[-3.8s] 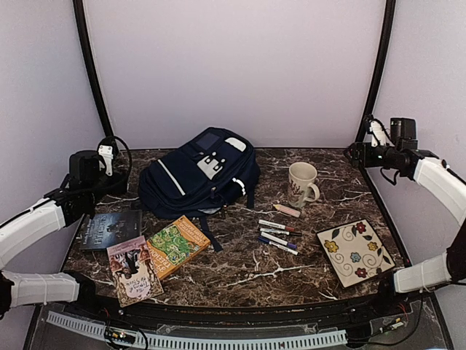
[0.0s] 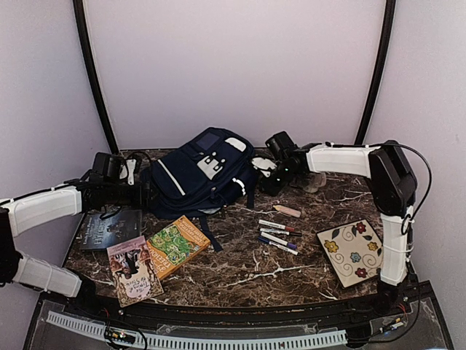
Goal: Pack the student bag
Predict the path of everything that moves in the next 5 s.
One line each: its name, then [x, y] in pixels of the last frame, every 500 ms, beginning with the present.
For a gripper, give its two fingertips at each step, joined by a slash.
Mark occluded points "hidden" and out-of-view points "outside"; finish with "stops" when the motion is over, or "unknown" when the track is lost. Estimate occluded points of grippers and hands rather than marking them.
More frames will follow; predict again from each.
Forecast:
navy backpack: [199, 175] [199, 175] [203, 175] [218, 176] [223, 183] stops
pink paperback book: [135, 271] [135, 271] [135, 271] [135, 271] [135, 271] [135, 271] [135, 271] [135, 271] [136, 270] [145, 261] [150, 256]
orange Treehouse book: [173, 247] [173, 247] [173, 247] [178, 251] [180, 256] stops
robot's left gripper: [143, 194]/[160, 194] [130, 179]/[149, 172] [147, 177]/[165, 168] [176, 191]/[193, 188] [172, 191]/[190, 191] [158, 225]/[177, 225] [131, 243]/[154, 236] [111, 267]/[136, 254] [112, 284]/[136, 269] [128, 273]/[147, 257] [126, 268]/[144, 251]
robot's right gripper: [261, 191]/[267, 184] [228, 194]/[235, 184] [242, 189]/[251, 181] [257, 185]/[265, 177] [256, 178]/[263, 169] [230, 217]/[233, 205] [214, 244]/[215, 231] [182, 242]/[185, 231] [165, 252]/[166, 247] [157, 256]/[158, 254] [160, 251]/[161, 250]

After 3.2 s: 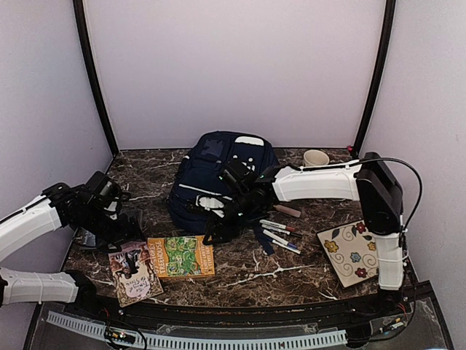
pink paperback book: [135, 271] [135, 271] [136, 270] [147, 259] [150, 255] [150, 254] [150, 250] [149, 240] [161, 207] [194, 156] [213, 146]
robot's left gripper: [122, 250]/[145, 239] [109, 273]/[135, 258] [118, 282]/[140, 266] [130, 263]/[148, 247] [126, 270]/[143, 252] [132, 267]/[143, 251] [135, 254]/[139, 243] [138, 251]/[139, 248] [143, 192]/[144, 191] [188, 147]/[189, 146] [199, 143]/[199, 142]
robot's right gripper: [204, 244]/[205, 233] [172, 246]/[175, 235] [161, 252]/[161, 249] [157, 256]/[158, 254] [161, 250]/[161, 249] [161, 249]/[161, 249] [162, 248]/[162, 248] [162, 248]/[162, 248] [188, 194]/[192, 192] [239, 161]/[243, 156] [238, 167]/[239, 168]

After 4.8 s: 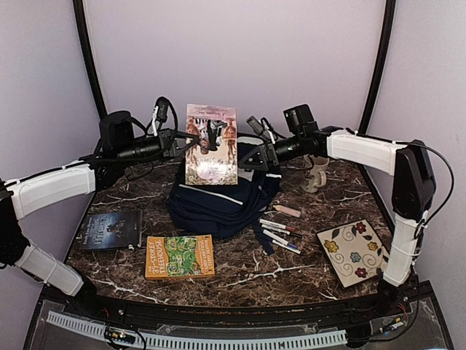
pink paperback book: [211, 144] [217, 150] [218, 153] [223, 156] [226, 151] [225, 147] [202, 145] [171, 142] [167, 148] [168, 154] [165, 159]
robot's left gripper: [197, 140]/[198, 139] [201, 145]/[202, 144] [203, 149]/[203, 148] [209, 151]/[210, 150] [214, 154]/[215, 150] [217, 161]/[217, 161] [194, 150]/[195, 149] [163, 160]/[165, 160] [160, 163]/[161, 162] [161, 167]/[162, 166] [157, 173]/[159, 172]
robot's right gripper: [238, 166]/[242, 164] [233, 162]/[233, 164] [248, 155]/[247, 158] [240, 153]/[240, 154] [238, 151]/[238, 152] [241, 142]/[241, 143] [234, 173]/[241, 169] [215, 219]/[218, 212] [213, 223]/[218, 210] [218, 215]/[219, 213] [217, 190]/[218, 188]

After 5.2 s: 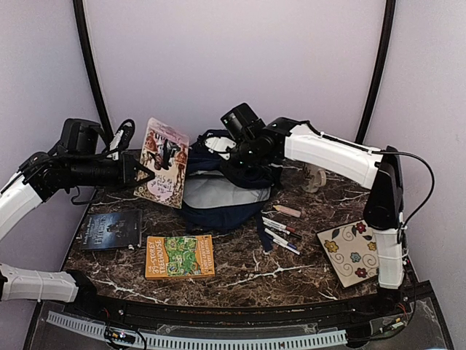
pink paperback book: [162, 163] [184, 194] [207, 199] [221, 196] [228, 186] [231, 177] [232, 175] [232, 177] [228, 179] [229, 182] [230, 185]
robot's left gripper: [153, 176]/[154, 176] [170, 208]/[171, 207] [196, 209]/[197, 208] [211, 205]/[211, 204] [219, 192]/[220, 192] [225, 183]/[226, 182] [221, 190]/[226, 183] [213, 207]/[223, 198] [211, 208]/[220, 207] [213, 188]/[220, 196] [185, 155]/[192, 166]
robot's right gripper: [223, 167]/[224, 165] [228, 148]/[229, 146] [228, 143]/[229, 141] [224, 149]/[225, 147] [222, 147]/[223, 145] [222, 150]/[223, 148] [223, 153]/[224, 151] [224, 156]/[225, 154] [223, 153]/[224, 151] [224, 162]/[224, 160] [228, 173]/[228, 170]

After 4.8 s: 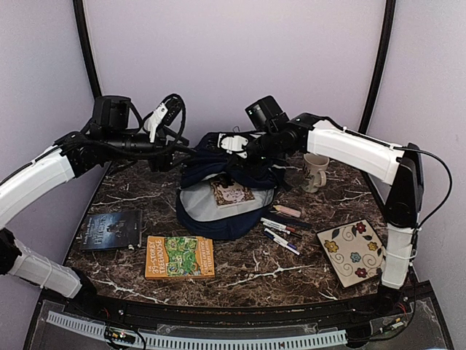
robot's left gripper: [189, 143]/[195, 155] [193, 165]/[200, 176] [200, 169]/[205, 182] [211, 176]/[214, 183] [213, 176]/[213, 177] [214, 168]/[215, 169] [215, 161]/[215, 161] [210, 157]/[211, 158] [209, 159]/[210, 160] stops
robot's right gripper: [227, 168]/[227, 165] [230, 178]/[230, 175] [231, 177]/[231, 174] [233, 172]/[233, 170] [235, 166]/[237, 157] [249, 207]/[250, 201] [247, 198]/[247, 193] [241, 199]/[241, 192] [235, 209]/[233, 197] [225, 197]/[225, 189] [223, 192]/[226, 184]

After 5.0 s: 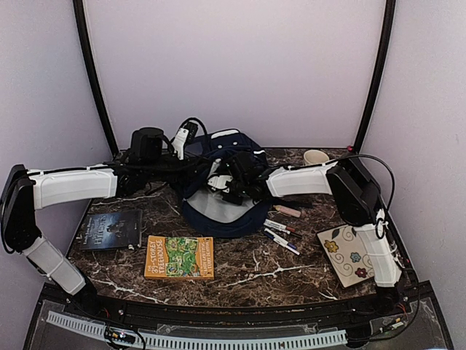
robot's left gripper: [210, 163]/[211, 163] [214, 175]/[215, 175] [216, 185]/[217, 186] [172, 174]/[187, 177] [134, 226]/[154, 225] [136, 244]/[157, 242] [155, 241]/[170, 239] [164, 228]/[183, 226] [141, 225]/[160, 220] [144, 258]/[160, 248] [151, 258]/[166, 245]
robot's right gripper: [223, 192]/[226, 184] [237, 205]/[240, 195] [243, 214]/[245, 204] [242, 224]/[244, 213] [230, 258]/[230, 248] [227, 271]/[226, 262] [209, 285]/[208, 276] [217, 294]/[212, 283] [212, 252]/[211, 243] [201, 250]/[205, 242] [202, 244]/[202, 244]

